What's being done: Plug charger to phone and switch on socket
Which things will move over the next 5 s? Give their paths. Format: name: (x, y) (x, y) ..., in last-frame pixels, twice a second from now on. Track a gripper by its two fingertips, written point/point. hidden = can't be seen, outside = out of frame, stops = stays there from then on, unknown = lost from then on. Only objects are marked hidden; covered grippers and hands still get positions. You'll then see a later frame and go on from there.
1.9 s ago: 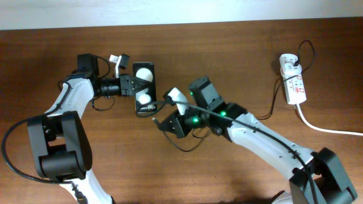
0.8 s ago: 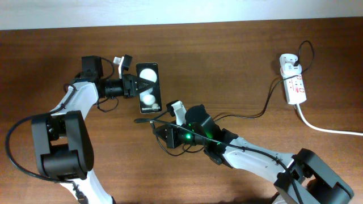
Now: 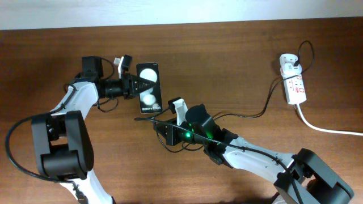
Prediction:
black smartphone: (149, 88) (151, 88) (151, 88) (152, 87) (152, 85) (152, 84) (153, 87) (160, 97) (168, 106) (174, 113) (176, 113)
black charger cable: (236, 115) (236, 114) (236, 114) (236, 114) (236, 114) (236, 114) (236, 114) (239, 114) (242, 116) stops
robot's left gripper: (154, 84)/(154, 84) (156, 84)/(156, 84) (156, 84)/(156, 84) (156, 84)/(156, 84) (156, 82)/(156, 82) (157, 81)/(157, 81) (160, 85)/(160, 85) (162, 95)/(162, 95) (173, 108)/(173, 108) (169, 110)/(177, 109) (168, 110)/(177, 108)
robot's right gripper: (154, 127)/(155, 127) (155, 124)/(155, 124) (156, 123)/(156, 123) (156, 121)/(156, 121) (155, 118)/(156, 118) (155, 115)/(156, 115) (155, 109)/(172, 105) (170, 118)/(192, 115) (180, 129)/(202, 128) stops

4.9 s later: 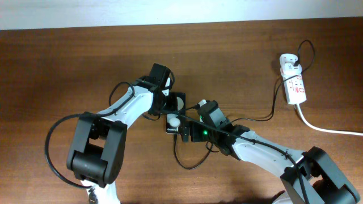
robot's left gripper: (168, 110)/(177, 109) (155, 100)/(163, 98) (121, 105)/(141, 94) stops
robot's right gripper: (179, 129)/(202, 127) (179, 129)/(202, 127) (179, 128)/(201, 127) (179, 121)/(202, 121) (242, 98)/(268, 109) (267, 96)/(291, 110) (293, 90)/(315, 108) (301, 85)/(319, 103) (302, 75)/(319, 94) (305, 78)/(319, 98) (301, 75)/(314, 95)

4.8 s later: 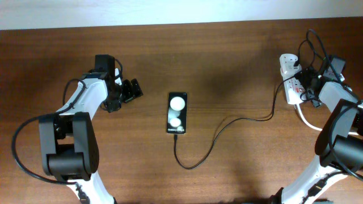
robot's left gripper: (121, 105)/(141, 94) (121, 105)/(141, 94) (121, 105)/(141, 94) (121, 105)/(141, 94) (121, 105)/(141, 94) (121, 105)/(141, 94) (121, 105)/(141, 94) (121, 105)/(141, 94) (129, 100)/(150, 90) (136, 95)/(160, 89) (136, 107)/(159, 106)
robot's right gripper: (302, 76)/(315, 96) (300, 77)/(314, 97) (300, 78)/(314, 97) (298, 77)/(313, 96) (295, 83)/(312, 102) (288, 88)/(310, 100) stops

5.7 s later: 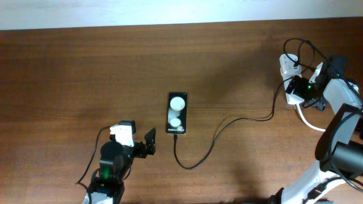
robot's left gripper: (131, 127)/(154, 129) (123, 135)/(149, 143) (95, 129)/(126, 130) stops
robot's right gripper: (288, 89)/(310, 101) (288, 89)/(310, 101) (288, 89)/(310, 101) (288, 89)/(310, 101) (288, 89)/(310, 101) (288, 89)/(310, 101) (295, 80)/(318, 92) (307, 61)/(334, 74) (248, 95)/(275, 98) (246, 120)/(271, 121) (244, 130)/(269, 130)

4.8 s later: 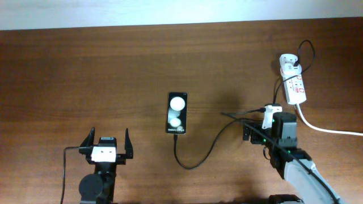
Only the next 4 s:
robot's right gripper: (244, 123)/(269, 123) (244, 134)/(269, 134) (246, 136)/(271, 135) (247, 127)/(274, 123) (249, 125)/(277, 121) stops

